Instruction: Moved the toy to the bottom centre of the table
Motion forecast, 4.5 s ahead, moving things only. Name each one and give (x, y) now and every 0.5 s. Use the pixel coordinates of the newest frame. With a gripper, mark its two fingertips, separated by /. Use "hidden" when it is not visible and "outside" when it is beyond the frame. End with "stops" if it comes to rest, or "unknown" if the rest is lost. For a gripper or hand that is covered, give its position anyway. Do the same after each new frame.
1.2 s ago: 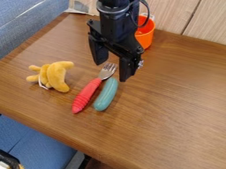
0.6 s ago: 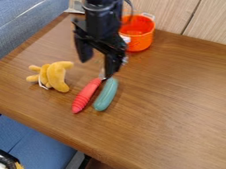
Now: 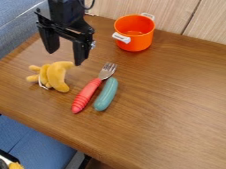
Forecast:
yellow plush toy: (52, 76) (52, 76) (50, 75) (67, 79) (95, 85) (122, 99) (135, 126) (139, 128) (138, 127) (137, 127)
black robot gripper: (53, 52)/(79, 64) (39, 65)/(64, 75) (41, 70)/(61, 78) (59, 75)/(75, 82) (86, 80)/(100, 88) (112, 92)/(125, 101) (126, 116)/(140, 132) (126, 116)/(145, 142) (123, 100)/(145, 125) (123, 86)/(147, 109)

